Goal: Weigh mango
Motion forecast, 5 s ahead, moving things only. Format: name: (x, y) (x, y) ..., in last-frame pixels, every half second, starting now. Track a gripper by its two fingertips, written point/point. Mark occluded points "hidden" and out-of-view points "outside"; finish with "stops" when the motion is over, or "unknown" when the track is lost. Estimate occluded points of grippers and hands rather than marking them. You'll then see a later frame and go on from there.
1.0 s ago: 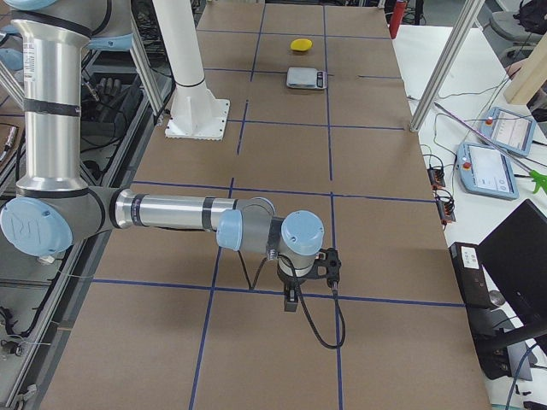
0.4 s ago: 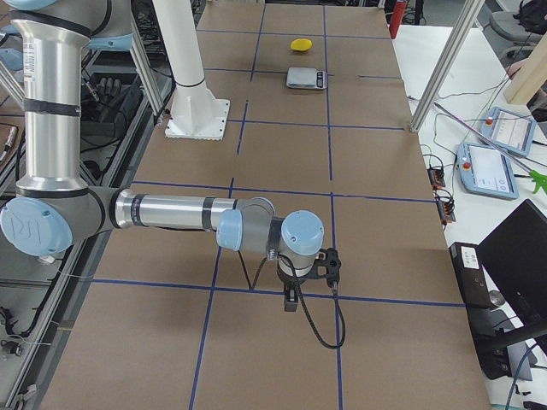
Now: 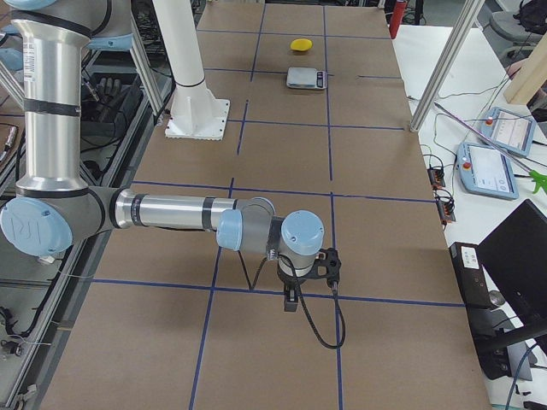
yellow mango: (301, 45) (301, 45) (301, 45) (301, 45) (302, 45) (304, 47) (311, 56) (305, 70) stops
right gripper: outside outside (306, 27)/(306, 21) (305, 35)/(305, 29) (304, 42)/(304, 36) (304, 50)/(304, 44) (311, 59)/(311, 53) (305, 72)/(306, 65) (306, 70)/(307, 63) outside outside

